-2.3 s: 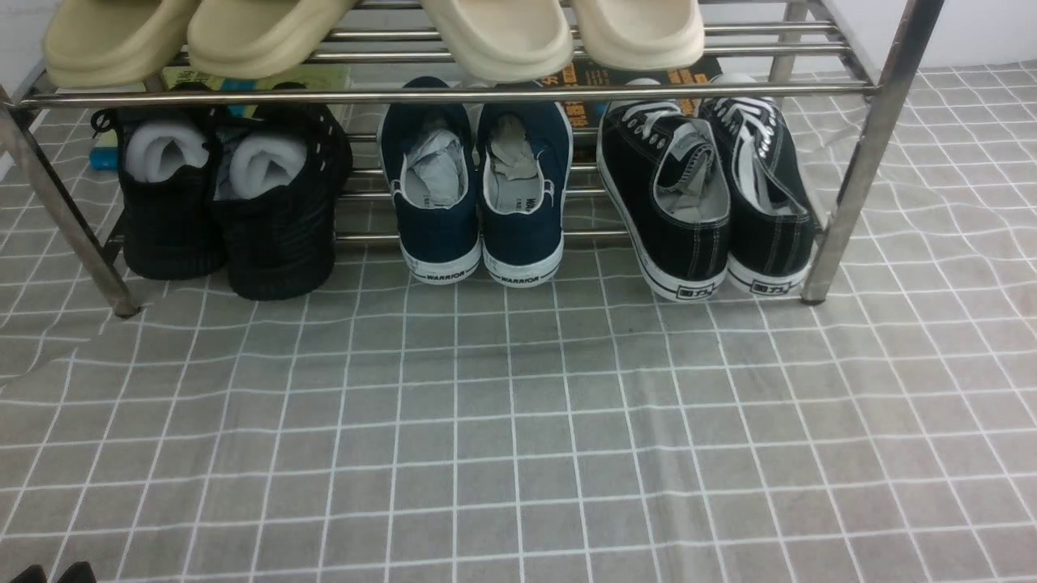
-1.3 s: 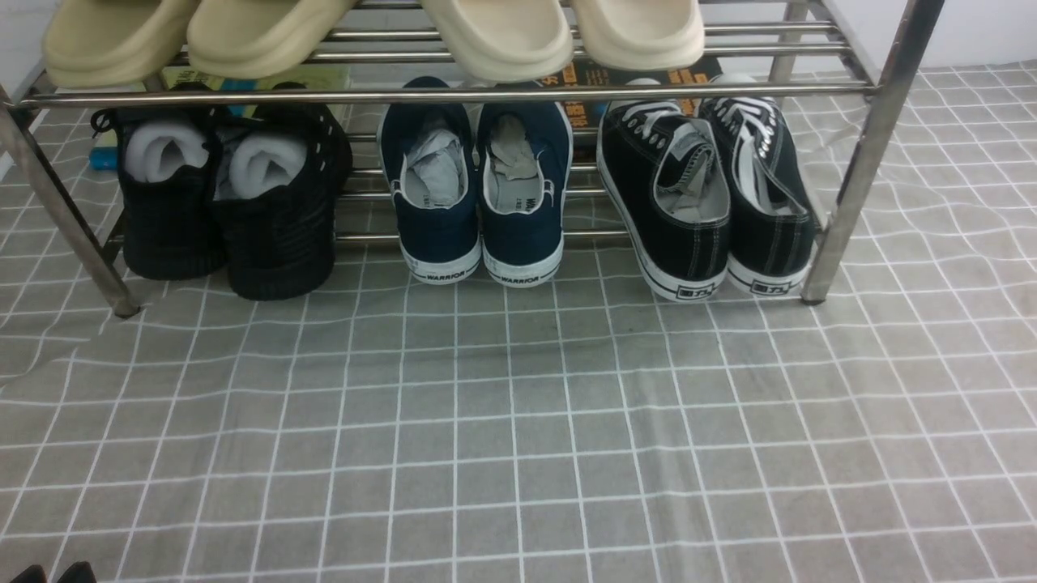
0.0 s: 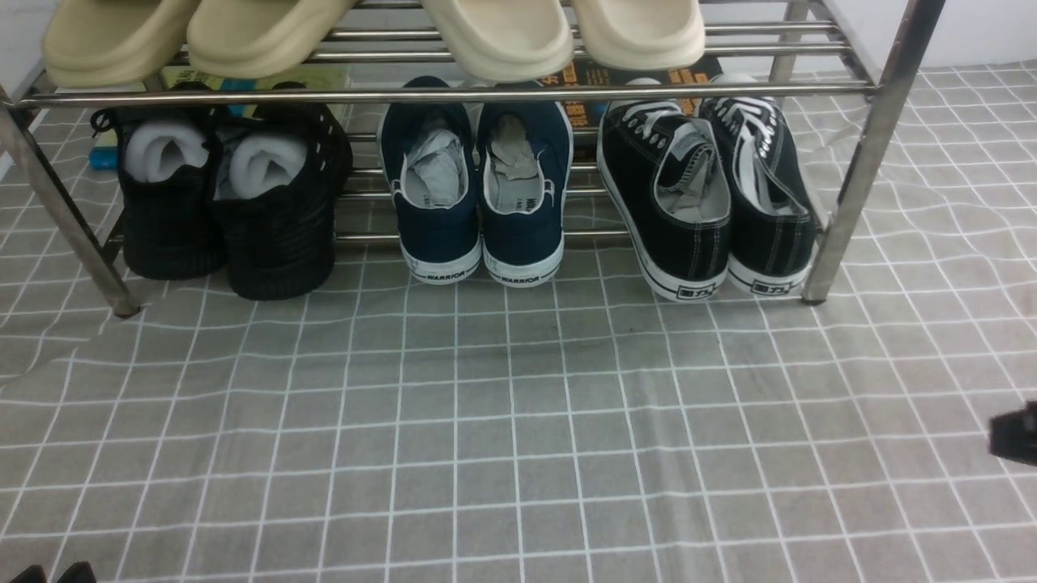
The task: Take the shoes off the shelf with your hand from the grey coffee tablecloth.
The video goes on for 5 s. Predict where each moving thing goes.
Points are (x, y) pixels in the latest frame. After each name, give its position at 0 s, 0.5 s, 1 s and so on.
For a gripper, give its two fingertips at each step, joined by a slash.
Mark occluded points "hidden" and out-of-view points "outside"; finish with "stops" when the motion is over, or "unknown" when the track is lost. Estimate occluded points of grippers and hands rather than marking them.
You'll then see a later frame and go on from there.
black canvas sneaker with white laces: (664, 194) (665, 195) (665, 197) (669, 210) (684, 274) (681, 380) (657, 384) (646, 405) stops
black canvas sneaker with white laces: (758, 189) (758, 189) (758, 189) (758, 189) (758, 189) (758, 189) (758, 189) (758, 189) (758, 189) (794, 241) (800, 330)
robot's right gripper: (1004, 446)/(1010, 448) (722, 303)/(767, 283) (660, 229)/(708, 202) (657, 242)/(667, 236) (678, 294)/(681, 293) (659, 427)/(662, 425) (632, 415)/(644, 407) (668, 273)/(716, 249) (717, 221)/(762, 202) (777, 260)/(780, 260) (774, 389)/(777, 388)

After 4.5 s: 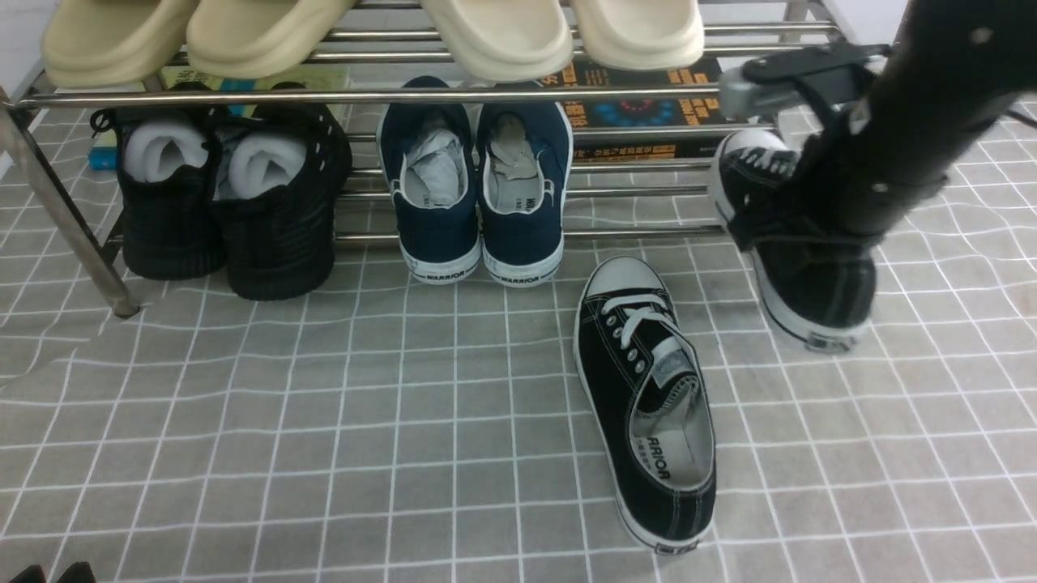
black canvas sneaker with white laces: (794, 241) (800, 330) (778, 356) (775, 393) (768, 416) stops
robot's right gripper: (777, 260)/(780, 260) (774, 389)/(777, 388) (741, 415)/(744, 413) (754, 475)/(758, 473) (734, 462)/(770, 445) (934, 367)/(934, 367) (902, 449)/(902, 449) (903, 467)/(904, 466) outside outside outside

